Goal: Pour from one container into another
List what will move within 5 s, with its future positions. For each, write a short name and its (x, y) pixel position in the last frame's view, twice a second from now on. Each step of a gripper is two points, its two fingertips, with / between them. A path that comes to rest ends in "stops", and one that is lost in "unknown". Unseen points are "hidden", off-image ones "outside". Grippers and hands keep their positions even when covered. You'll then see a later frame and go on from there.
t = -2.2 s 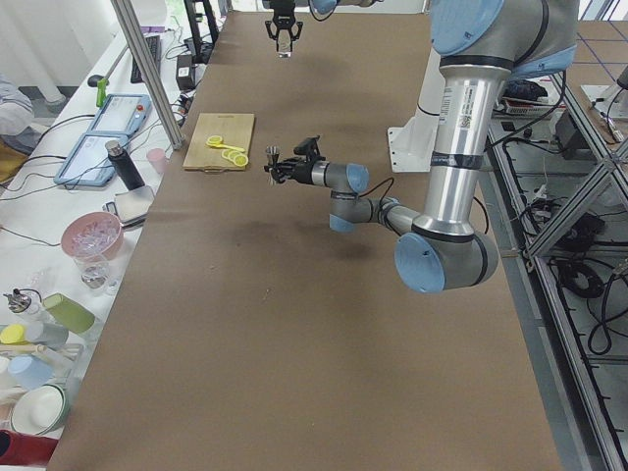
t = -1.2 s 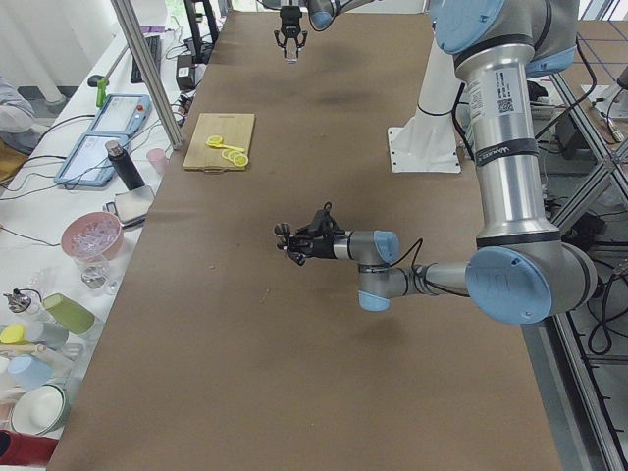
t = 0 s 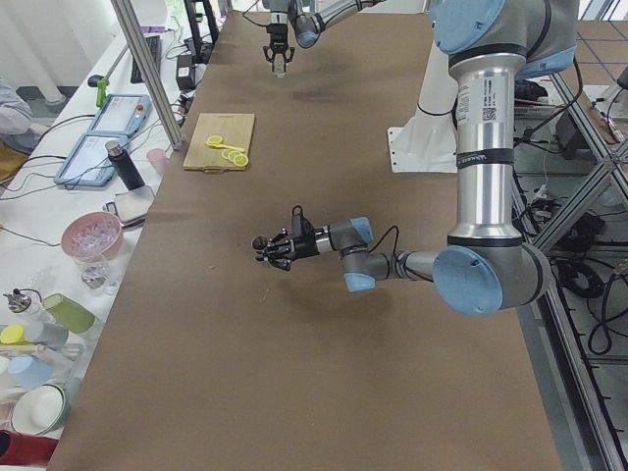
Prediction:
small clear glass: (280, 69) (281, 76) (282, 82) (283, 87) (284, 92) (286, 93) (287, 95) (289, 97) stops
robot's left gripper: (257, 259)/(257, 254) (255, 258)/(255, 252) (255, 258)/(254, 253) (257, 256)/(256, 251) (259, 256)/(259, 250) (260, 258)/(260, 246) (265, 255)/(263, 232) (278, 259)/(277, 235) (283, 248)/(283, 224) (289, 233)/(289, 210) (288, 208)/(291, 188)
robot's right gripper: (286, 75)/(276, 75) (287, 87)/(277, 87) (290, 94)/(280, 94) (290, 97)/(280, 96) (289, 97)/(280, 96) (291, 98)/(282, 98) (293, 101)/(283, 101) (295, 103)/(285, 103) (296, 104)/(286, 104) (296, 104)/(286, 104) (300, 102)/(282, 102)

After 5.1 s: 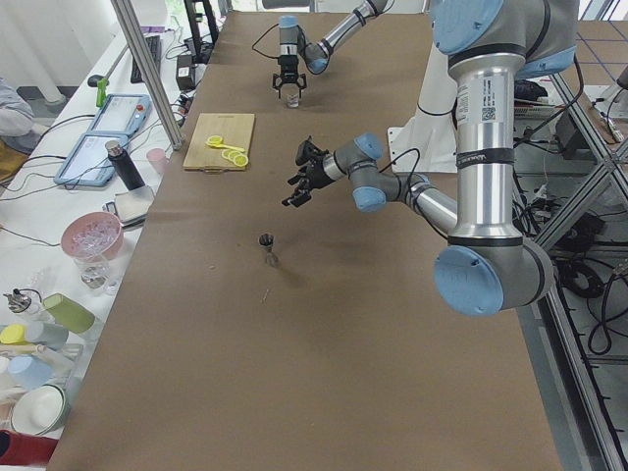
robot's left gripper: (284, 204)/(289, 185) (263, 207)/(269, 188) (262, 234)/(262, 210) (258, 267)/(261, 239) (259, 307)/(267, 276) (268, 333)/(279, 298) (277, 338)/(288, 303) (278, 340)/(289, 304) (278, 340)/(288, 305) (284, 340)/(295, 304) (288, 338)/(298, 303)
robot's right gripper: (301, 102)/(282, 102) (301, 102)/(283, 102) (304, 101)/(285, 102) (304, 99)/(285, 100) (297, 95)/(278, 96) (272, 87)/(254, 83) (249, 76)/(235, 68) (243, 66)/(233, 55) (249, 51)/(244, 40) (263, 38)/(264, 28) (283, 29)/(286, 21)

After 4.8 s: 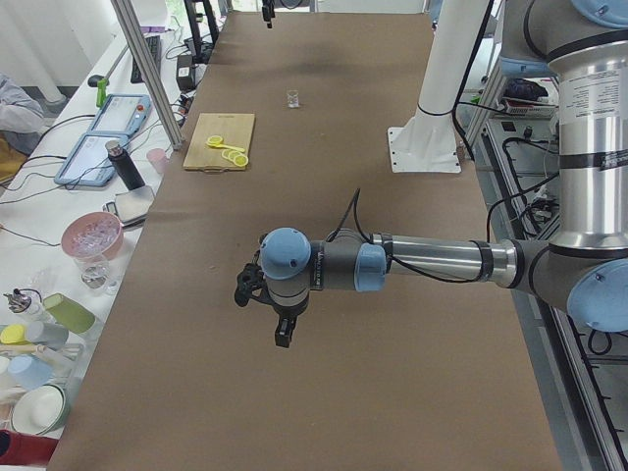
robot's right gripper: (274, 32)/(277, 22) (292, 23)/(296, 14) (300, 16)/(303, 8) (303, 8)/(306, 0) (307, 3)/outside stops

